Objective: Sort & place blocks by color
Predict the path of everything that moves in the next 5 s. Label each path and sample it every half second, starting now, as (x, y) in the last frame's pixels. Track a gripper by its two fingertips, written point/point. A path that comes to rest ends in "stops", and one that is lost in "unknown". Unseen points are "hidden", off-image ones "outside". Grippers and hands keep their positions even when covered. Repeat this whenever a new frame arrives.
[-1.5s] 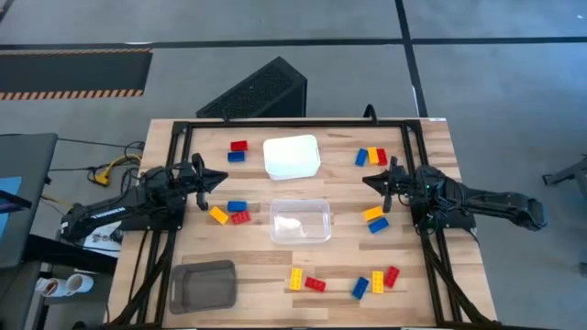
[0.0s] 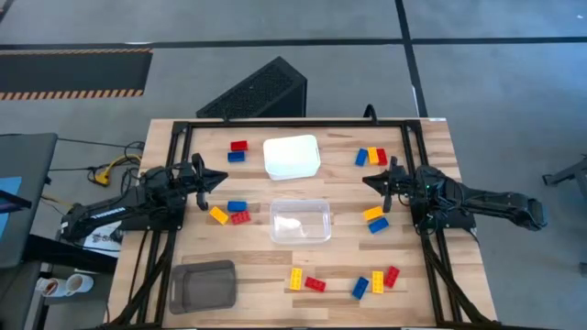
robot's left gripper: (228, 175)/(228, 175) (228, 175)/(228, 175) (228, 175)/(228, 175) (228, 175)/(228, 175) (228, 175)/(228, 175) (228, 175)/(228, 175) (228, 175)/(228, 175) (228, 175)/(228, 175) (221, 164)/(222, 165) (226, 158)/(230, 165) (230, 157)/(237, 167)

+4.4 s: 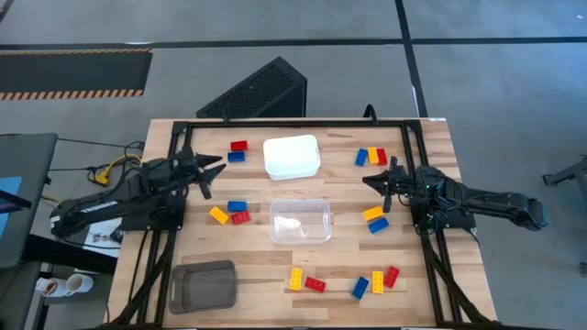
blue block: (236, 157) (236, 157) (236, 157) (236, 157) (236, 157) (234, 156) (233, 155) (234, 155) (240, 160) (253, 167) (260, 184)
robot's left gripper: (223, 158)/(227, 164) (232, 157)/(238, 167) (225, 151)/(234, 163) (233, 150)/(241, 162) (230, 152)/(238, 163) (229, 158)/(236, 169) (226, 155)/(235, 165) (231, 156)/(233, 159) (236, 159)/(238, 161) (250, 169)/(251, 171) (258, 187)/(258, 190)

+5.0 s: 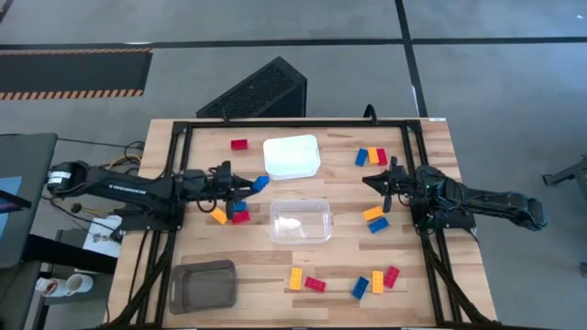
blue block: (260, 184) (273, 200) (286, 217) (294, 226) stops
robot's left gripper: (258, 187)/(258, 190) (276, 215)/(276, 218) (289, 218)/(289, 227) (293, 215)/(291, 230) (279, 221)/(278, 235) (277, 239)/(276, 251) (278, 243)/(276, 256) (290, 235)/(288, 247) (286, 211)/(285, 224) (268, 194)/(268, 207) (260, 168)/(262, 179)
robot's right gripper: (362, 180)/(363, 179) (362, 180)/(363, 179) (362, 180)/(363, 179) (362, 180)/(363, 179) (362, 180)/(363, 179) (362, 180)/(363, 179) (362, 180)/(363, 179) (362, 180)/(363, 179) (362, 180)/(363, 179) (363, 174)/(364, 173) (372, 154)/(373, 152)

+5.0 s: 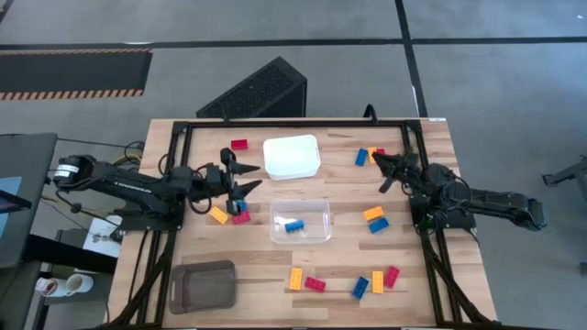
red block: (382, 157) (382, 157) (382, 157) (381, 157) (378, 158) (377, 167) (380, 181) (380, 180) (376, 178) (360, 168) (345, 158)
robot's right gripper: (372, 154)/(373, 152) (367, 156)/(372, 151) (366, 155)/(375, 149) (382, 152)/(392, 149) (382, 158)/(392, 155) (381, 176)/(391, 173) (373, 177)/(381, 173) (372, 177)/(384, 170) (375, 186)/(387, 180) (376, 184)/(381, 181) (344, 169)/(348, 165)

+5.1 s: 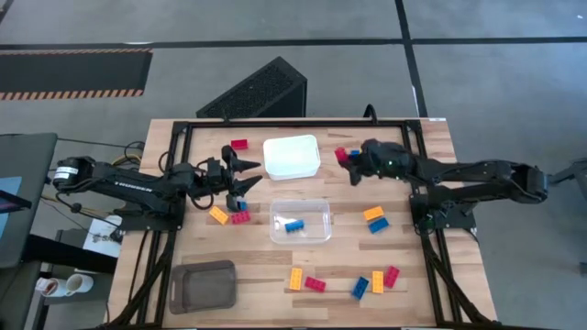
red block: (342, 156) (312, 147) (296, 153) (281, 165) stops
robot's left gripper: (260, 165)/(262, 176) (262, 168)/(262, 179) (263, 171)/(263, 181) (264, 174)/(264, 184) (265, 183)/(264, 193) (263, 198)/(262, 209) (257, 214)/(256, 226) (253, 222)/(251, 234) stops
robot's right gripper: (338, 161)/(342, 157) (307, 152)/(311, 147) (296, 156)/(302, 149) (312, 173)/(316, 164) (334, 213)/(337, 202) (344, 237)/(347, 228) (349, 266)/(352, 258) (368, 280)/(372, 273) (378, 277)/(384, 269) (378, 282)/(389, 269) (373, 283)/(386, 270)

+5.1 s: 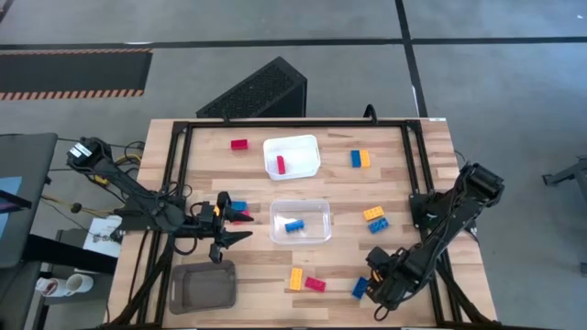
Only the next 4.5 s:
yellow block: (378, 281) (378, 280) (378, 278) (376, 275) (352, 260) (323, 241) (297, 230) (288, 228) (278, 223) (242, 241)
robot's left gripper: (254, 221)/(253, 232) (254, 221)/(253, 232) (254, 219)/(253, 231) (254, 218)/(253, 230) (258, 218)/(258, 230) (273, 217)/(272, 231) (291, 221)/(289, 239) (297, 225)/(296, 237) (291, 222)/(291, 229) (240, 240)/(241, 246)
robot's right gripper: (373, 283)/(386, 270) (371, 283)/(383, 272) (376, 279)/(382, 273) (369, 274)/(375, 269) (348, 245)/(353, 239) (317, 229)/(320, 221) (288, 227)/(289, 219) (283, 227)/(284, 219) (288, 234)/(290, 218) (310, 231)/(313, 213)

